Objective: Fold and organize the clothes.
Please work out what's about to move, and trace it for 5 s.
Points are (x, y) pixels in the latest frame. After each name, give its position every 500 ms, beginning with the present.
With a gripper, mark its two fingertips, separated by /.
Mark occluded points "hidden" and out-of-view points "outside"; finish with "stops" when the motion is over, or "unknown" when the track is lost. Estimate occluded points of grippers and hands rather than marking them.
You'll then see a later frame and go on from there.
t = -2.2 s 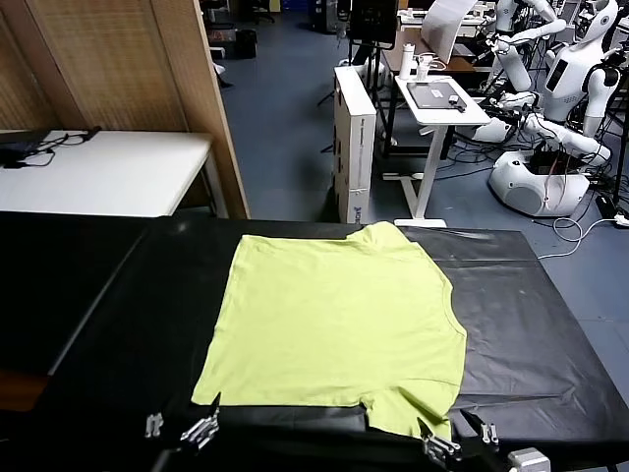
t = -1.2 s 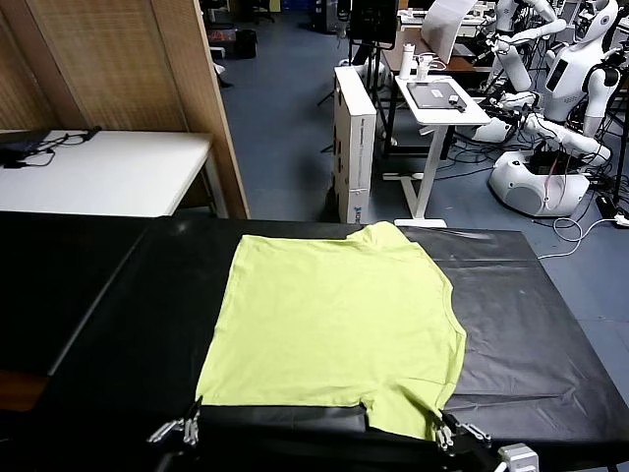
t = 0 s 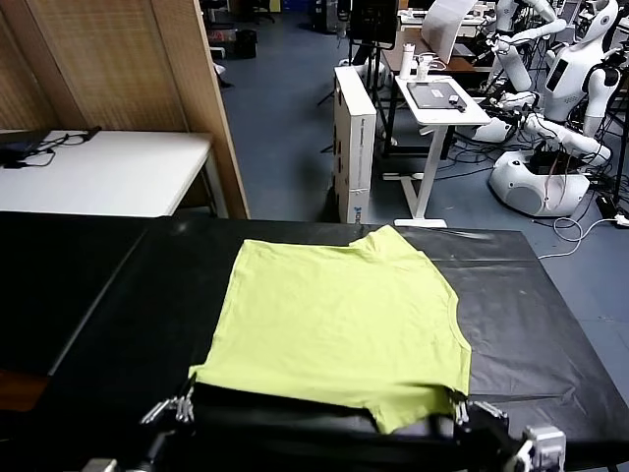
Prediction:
lime green T-shirt: (340, 324) (341, 306) (342, 298) (343, 297) (343, 296) (343, 296) (343, 296) (343, 297) (341, 306) (339, 319) (336, 332)
robot's left gripper: (199, 371)/(202, 370) (208, 336)/(212, 335) (223, 310)/(227, 310) (236, 298)/(239, 298) (231, 297)/(237, 297) (210, 320)/(247, 322) (214, 339)/(250, 340) (221, 337)/(244, 338) (224, 333)/(228, 333) (211, 349)/(214, 350) (197, 380)/(201, 380)
robot's right gripper: (440, 365)/(436, 365) (443, 325)/(439, 325) (428, 309)/(425, 310) (432, 308)/(429, 309) (450, 303)/(413, 306) (466, 338)/(426, 344) (471, 353)/(431, 359) (453, 354)/(447, 355) (454, 360)/(451, 361) (460, 379)/(456, 381) (456, 410)/(453, 412)

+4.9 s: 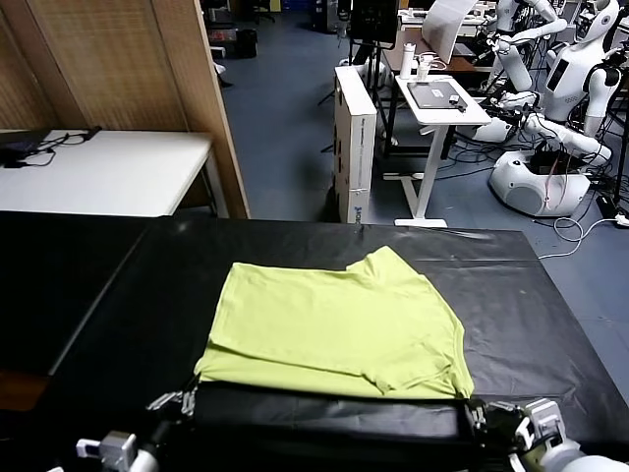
lime green T-shirt: (337, 330) (329, 342) stops
robot's left gripper: (200, 377)/(204, 377) (184, 387)/(197, 388) (149, 383)/(193, 386) (196, 316)/(233, 316) (214, 280)/(247, 281) (220, 267)/(251, 266) (218, 264)/(249, 262) (221, 268)/(250, 267) (235, 268)/(243, 268) (232, 266)/(237, 266) (226, 275)/(231, 275)
robot's right gripper: (457, 407)/(454, 409) (478, 409)/(437, 427) (485, 361)/(443, 375) (479, 286)/(440, 295) (441, 271)/(408, 278) (424, 270)/(393, 276) (417, 267)/(388, 272) (412, 271)/(397, 273) (407, 273)/(404, 273) (409, 260)/(407, 260) (422, 273)/(419, 274)

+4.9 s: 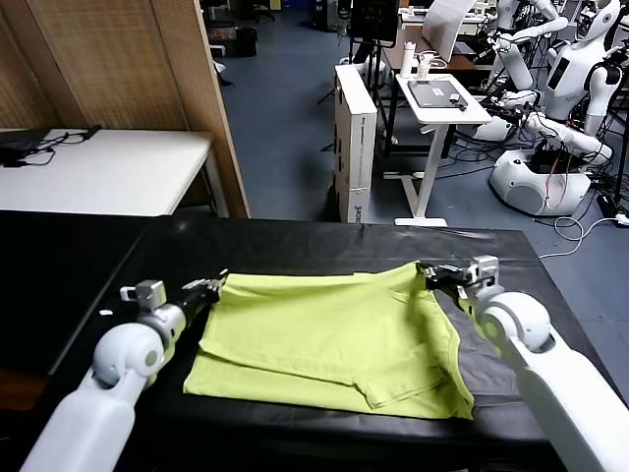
lime green T-shirt: (329, 342) (330, 357) (329, 364) (329, 366) (329, 366) (329, 366) (329, 366) (326, 362) (322, 358) stops
robot's left gripper: (228, 271)/(232, 271) (220, 304)/(225, 304) (208, 335)/(214, 335) (193, 357)/(213, 358) (163, 329)/(201, 328) (188, 314)/(223, 313) (195, 323)/(229, 321) (211, 320)/(223, 320) (206, 315)/(210, 315) (181, 319)/(215, 318) (181, 344)/(213, 343)
robot's right gripper: (420, 264)/(417, 265) (423, 323)/(420, 325) (431, 364)/(427, 365) (440, 362)/(411, 374) (472, 313)/(433, 319) (465, 307)/(428, 310) (453, 319)/(423, 321) (438, 320)/(434, 320) (437, 310)/(424, 311) (470, 277)/(433, 284) (478, 291)/(436, 300)

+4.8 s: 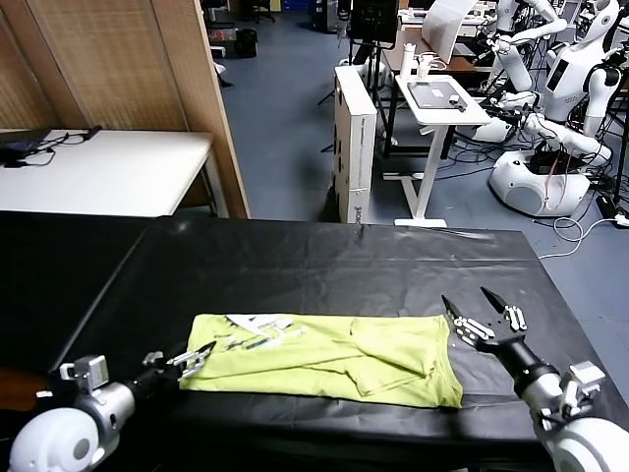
lime green T-shirt: (321, 357) (321, 357) (322, 357) (323, 357) (312, 356) (282, 353) (289, 353) (310, 355) (320, 355) (326, 356) (332, 356)
robot's left gripper: (188, 341)/(219, 340) (186, 353)/(217, 351) (199, 356)/(227, 353) (209, 356)/(225, 354) (209, 350)/(213, 350) (146, 330)/(151, 330) (244, 339)/(248, 339) (329, 342)/(334, 342) (362, 350)/(366, 350) (365, 344)/(369, 344) (377, 345)/(382, 345)
robot's right gripper: (478, 287)/(437, 295) (472, 290)/(430, 300) (470, 291)/(428, 302) (467, 292)/(424, 302) (467, 291)/(426, 300) (471, 292)/(430, 298) (488, 303)/(445, 309) (489, 313)/(446, 318) (483, 316)/(440, 321) stops

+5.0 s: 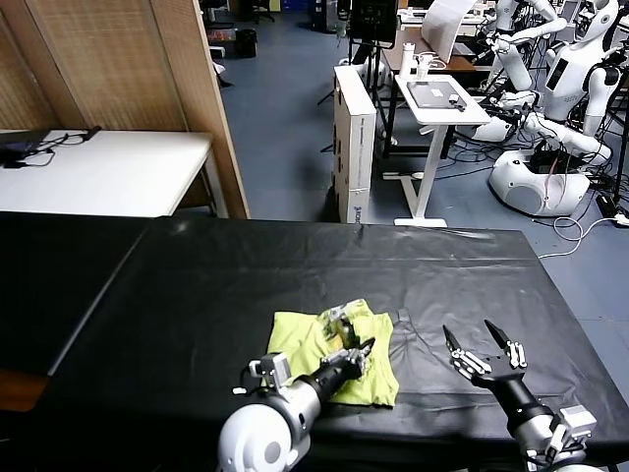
lime green T-shirt: (332, 356) (335, 358) (335, 358) (335, 358) (335, 358) (335, 358) (335, 358) (336, 358) (299, 356) (199, 339) (207, 332)
robot's left gripper: (377, 345)/(382, 345) (374, 349)/(395, 350) (320, 321)/(354, 324) (265, 326)/(301, 329) (259, 323)/(296, 326) (256, 336)/(291, 334) (268, 343)/(301, 339) (276, 342)/(298, 339) (281, 342)/(285, 342) (161, 313)/(167, 313) (162, 294)/(167, 293)
robot's right gripper: (480, 319)/(437, 324) (470, 321)/(429, 329) (434, 328)/(396, 344) (416, 314)/(381, 330) (437, 294)/(399, 303) (450, 289)/(409, 299) (449, 289)/(408, 299) (448, 289)/(407, 299) (451, 289)/(410, 299) (449, 292)/(409, 301) (447, 299)/(408, 308)

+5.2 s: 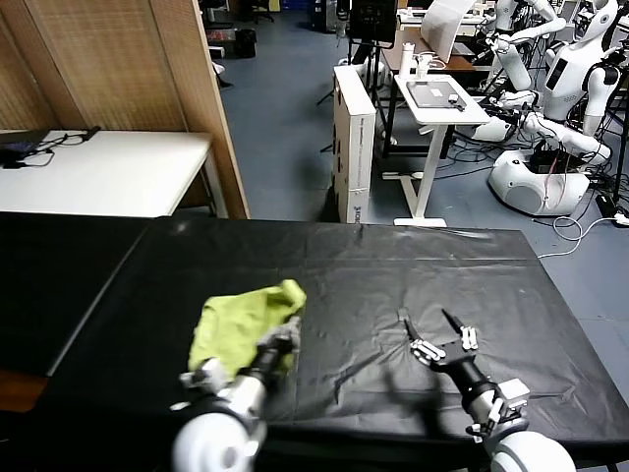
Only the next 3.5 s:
lime green T-shirt: (246, 333) (280, 341) (280, 341) (289, 341) (325, 339) stops
robot's left gripper: (256, 306)/(260, 305) (327, 325)/(347, 324) (275, 306)/(311, 307) (250, 309)/(287, 308) (221, 307)/(259, 304) (195, 311)/(237, 310) (147, 371)/(195, 373) (142, 410)/(191, 412)
robot's right gripper: (443, 306)/(404, 316) (407, 318)/(371, 329) (360, 338)/(327, 344) (334, 341)/(331, 341) (378, 335)/(375, 335) (437, 301)/(399, 306) (479, 316)/(433, 322) (480, 380)/(433, 386)

